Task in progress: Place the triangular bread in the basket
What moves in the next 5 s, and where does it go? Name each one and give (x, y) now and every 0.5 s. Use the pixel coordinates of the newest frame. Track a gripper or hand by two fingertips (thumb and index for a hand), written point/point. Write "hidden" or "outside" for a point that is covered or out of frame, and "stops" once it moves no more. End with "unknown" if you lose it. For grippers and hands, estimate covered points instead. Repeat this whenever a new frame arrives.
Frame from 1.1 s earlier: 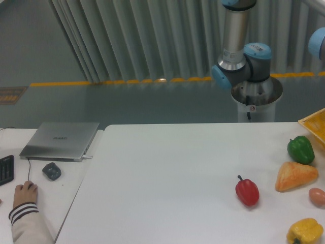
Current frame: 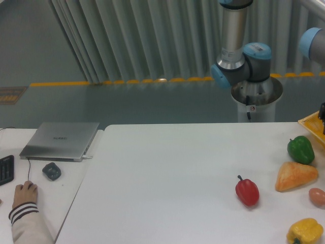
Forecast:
triangular bread: (295, 176) (295, 176) (295, 176) (295, 176) (294, 176) (294, 176) (300, 171) (318, 156) (323, 146) hidden hidden
human hand: (16, 188)/(26, 181) (17, 188)/(27, 181) (17, 188)/(27, 181) (17, 188)/(27, 181) (15, 188)/(25, 181) (13, 188)/(23, 182) (9, 190)/(19, 183) (13, 190)/(23, 183) (15, 189)/(26, 182) stops
gripper: outside outside/(304, 148) (308, 177)/(288, 157) (301, 177)/(283, 157) (298, 180)/(283, 162) (294, 175)/(288, 169) (298, 173)/(293, 168) outside/(321, 147) outside outside outside

